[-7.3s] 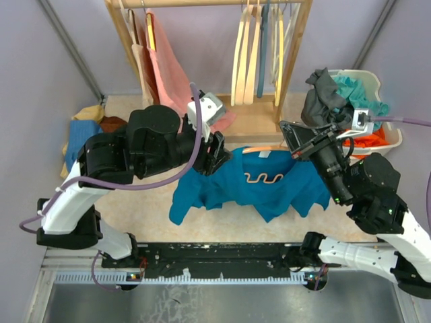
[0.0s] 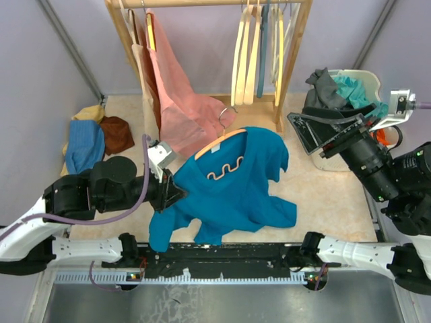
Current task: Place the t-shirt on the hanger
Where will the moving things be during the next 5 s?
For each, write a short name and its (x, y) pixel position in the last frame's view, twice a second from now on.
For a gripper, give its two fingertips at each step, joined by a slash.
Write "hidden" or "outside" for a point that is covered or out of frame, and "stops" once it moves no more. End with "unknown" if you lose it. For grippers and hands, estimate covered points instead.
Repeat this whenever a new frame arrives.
teal t-shirt: (226, 191) (209, 187) (210, 169) (216, 128) (218, 113) (218, 111) (211, 108) (204, 109) stops
orange hanger with wavy bar: (222, 149) (198, 141) (193, 117) (196, 71) (198, 47) (196, 40) (181, 30) (173, 29) (176, 36) (177, 39) (176, 40)
pink shirt on yellow hanger: (185, 100) (184, 100) (181, 98) (177, 94) (173, 92) (171, 92) (170, 91) stops
robot's left gripper: (186, 189)/(188, 192) (170, 186)/(173, 188) (174, 164)/(177, 165) (187, 122)/(191, 123) (188, 96)/(192, 96) (201, 91)/(205, 91) (186, 77)/(189, 76) (183, 70)/(187, 69) (186, 78)/(189, 77) (180, 73)/(194, 71) (161, 77)/(176, 77)
robot's right gripper: (289, 112)/(302, 106) (291, 115)/(305, 110) (302, 119)/(315, 113) (329, 125)/(341, 119) (342, 131)/(353, 126) (347, 132)/(358, 127) (339, 131)/(351, 127) (327, 132)/(340, 127) (326, 136)/(339, 131) (310, 142)/(325, 137) (249, 167)/(267, 161)

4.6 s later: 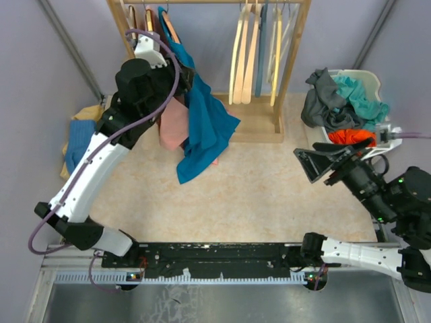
teal t-shirt: (201, 110) (201, 109) (201, 108) (201, 108) (201, 108) (202, 105) (203, 102) (209, 103) (215, 104) stops
orange hanger with wavy bar: (177, 40) (176, 40) (175, 39) (175, 39) (175, 39) (175, 39) (176, 39) (185, 40) (194, 41) stops
wooden clothes rack: (209, 69) (209, 69) (209, 69) (209, 69) (209, 69) (209, 69) (209, 69) (221, 74) (232, 79) stops
pink shirt on yellow hanger: (168, 91) (168, 91) (167, 91) (167, 91) (167, 91) (168, 91) (170, 91) (177, 89) (184, 87) stops
beige shirt: (144, 83) (145, 83) (145, 83) (145, 83) (145, 83) (146, 83) (146, 83) (157, 82) (167, 82) stops
brown shirt: (147, 71) (149, 71) (150, 71) (150, 71) (150, 71) (150, 71) (151, 71) (163, 71) (174, 71) stops
bunch of empty hangers: (258, 53) (258, 53) (258, 53) (257, 53) (256, 53) (256, 53) (255, 53) (266, 62) (276, 70) stops
robot's left gripper: (179, 71)/(194, 69) (154, 82)/(170, 82) (153, 110)/(169, 113) (165, 145)/(177, 148) (176, 159)/(186, 162) (179, 162)/(189, 165) (179, 164)/(189, 167) (180, 168)/(190, 169) (172, 159)/(185, 160) (171, 158)/(183, 159) (168, 156)/(181, 158)
robot's right gripper: (295, 148)/(312, 142) (235, 170)/(253, 165) (227, 146)/(241, 149) (210, 119)/(222, 122) (215, 117)/(215, 117) (220, 95)/(220, 95) (221, 92)/(221, 93) (222, 99)/(232, 106) (230, 107)/(242, 113) (222, 118)/(233, 121) (215, 148)/(228, 147)

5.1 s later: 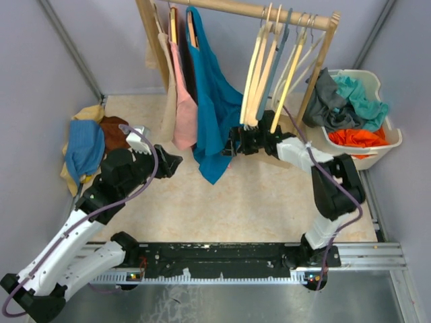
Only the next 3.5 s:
wooden clothes rack: (234, 80) (234, 80) (234, 80) (234, 76) (235, 72) stops
pink shirt on yellow hanger: (185, 87) (185, 87) (185, 87) (186, 88) (193, 88) (197, 89) (195, 89) (193, 89)
beige shirt: (168, 82) (168, 82) (168, 82) (169, 83) (174, 88) stops
brown shirt: (174, 71) (174, 71) (174, 71) (175, 72) (180, 74) stops
bunch of empty hangers: (275, 71) (273, 70) (272, 69) (271, 63) (279, 57) (285, 52) stops
robot's left gripper: (168, 155)/(181, 156) (165, 154)/(179, 156) (162, 155)/(176, 157) (161, 156)/(175, 158) (161, 156)/(175, 158) (156, 155)/(173, 156) (151, 157)/(174, 160) unknown
robot's right gripper: (221, 154)/(236, 152) (255, 158)/(274, 157) (283, 135)/(290, 138) (291, 114)/(295, 116) (285, 100)/(289, 102) (288, 109)/(308, 116) (283, 154)/(302, 159) unknown

